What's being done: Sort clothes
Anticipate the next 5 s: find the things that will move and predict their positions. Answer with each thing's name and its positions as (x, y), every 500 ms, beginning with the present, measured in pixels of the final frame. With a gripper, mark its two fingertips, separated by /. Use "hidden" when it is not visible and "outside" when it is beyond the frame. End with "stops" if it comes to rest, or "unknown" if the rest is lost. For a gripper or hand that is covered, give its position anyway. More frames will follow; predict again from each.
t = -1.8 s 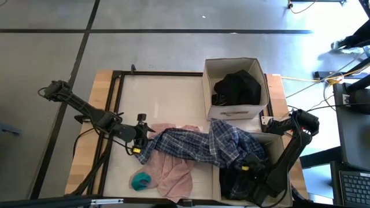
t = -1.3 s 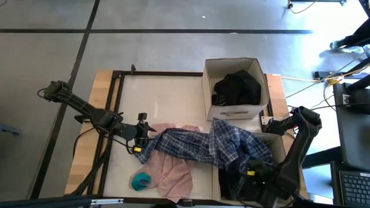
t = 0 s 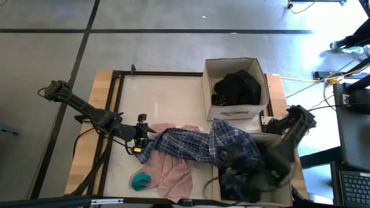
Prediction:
blue plaid shirt: (212, 152) (212, 152) (212, 152) (213, 152) (214, 150) (219, 150) (225, 152) (233, 157) (237, 160) stops
robot's right gripper: (213, 159)/(217, 147) (187, 163)/(187, 151) (185, 155)/(185, 145) (188, 149)/(188, 148) (191, 140)/(191, 139) (207, 133)/(207, 133) (228, 143)/(228, 143) (257, 161)/(257, 161) (258, 173)/(258, 173) (269, 158)/(269, 158) (275, 168)/(279, 165)

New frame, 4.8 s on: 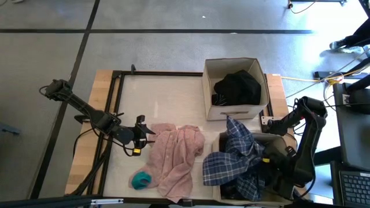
blue plaid shirt: (238, 162) (238, 162) (238, 162) (238, 162) (238, 165) (242, 167) (244, 167) stops
robot's right gripper: (271, 160)/(273, 159) (277, 178)/(284, 173) (243, 153)/(246, 145) (227, 148)/(232, 141) (230, 155)/(234, 148) (232, 156)/(235, 149) (236, 159)/(239, 152) (237, 161)/(239, 154) (224, 160)/(226, 152) (214, 156)/(216, 147) (203, 141)/(206, 132)

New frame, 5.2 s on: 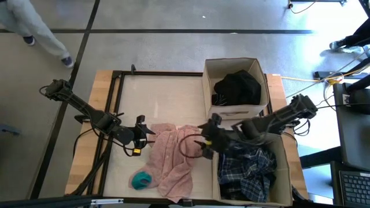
pink shirt: (172, 160) (172, 160) (172, 160) (172, 160) (171, 161) (171, 160) (172, 155) (177, 143) (184, 127) (190, 123) (201, 121)
teal sock: (141, 180) (141, 180) (141, 180) (141, 180) (141, 180) (142, 180) (145, 177) (151, 162) (157, 147) stops
robot's left gripper: (155, 135)/(155, 142) (159, 139)/(158, 145) (165, 139)/(165, 145) (168, 138)/(168, 144) (169, 140)/(169, 146) (169, 140)/(168, 146) (163, 137)/(162, 143) (157, 131)/(158, 137) stops
robot's right gripper: (195, 141)/(199, 128) (188, 142)/(192, 127) (180, 146)/(184, 131) (178, 146)/(182, 133) (178, 146)/(181, 137) (180, 142)/(181, 140) (180, 136)/(181, 134) (183, 124)/(184, 122) (186, 115)/(187, 113) (192, 109)/(193, 106) (208, 112)/(210, 108)

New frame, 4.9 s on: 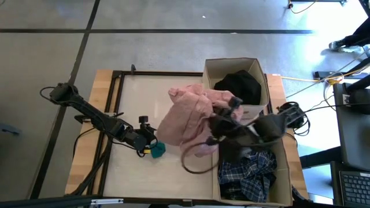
pink shirt: (195, 119) (224, 135) (239, 154) (244, 165) (245, 169) (245, 170) (247, 170) (248, 169) (248, 169) (248, 169) (251, 168)
robot's right gripper: (204, 110)/(206, 107) (236, 121)/(238, 117) (258, 139)/(259, 135) (253, 153)/(253, 149) (257, 148)/(258, 145) (258, 151)/(260, 149) (258, 152)/(263, 148) (263, 156)/(268, 151) (252, 153)/(254, 145) (230, 172)/(230, 162) (216, 184)/(215, 174)

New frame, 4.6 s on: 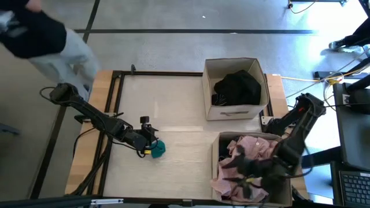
robot's left gripper: (158, 132)/(158, 138) (158, 132)/(158, 138) (158, 132)/(158, 138) (158, 132)/(158, 138) (158, 132)/(158, 138) (158, 132)/(158, 138) (158, 132)/(158, 138) (153, 133)/(153, 139) (146, 138)/(146, 144) (151, 142)/(150, 148) (153, 139)/(153, 145)
robot's right gripper: (225, 178)/(224, 168) (217, 180)/(217, 171) (219, 179)/(219, 170) (228, 178)/(228, 169) (224, 166)/(226, 159) (224, 169)/(226, 162) (215, 158)/(217, 149) (186, 147)/(187, 138) (166, 142)/(167, 134) (158, 147)/(159, 140) (156, 149)/(157, 142)

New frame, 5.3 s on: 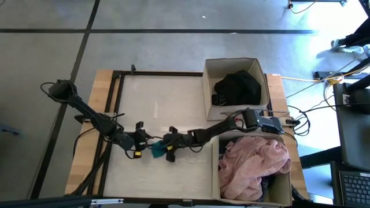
teal sock: (159, 149) (159, 147) (175, 143) (195, 138) (214, 140) (233, 145) (238, 146) stops
robot's right gripper: (158, 148)/(159, 142) (160, 144)/(160, 143) (165, 141)/(165, 141) (188, 135)/(188, 134) (228, 137)/(228, 136) (238, 143)/(239, 143) (237, 148)/(241, 142) (233, 142)/(237, 132) (227, 122)/(229, 116) (228, 115)/(228, 114) (230, 116)/(230, 115)

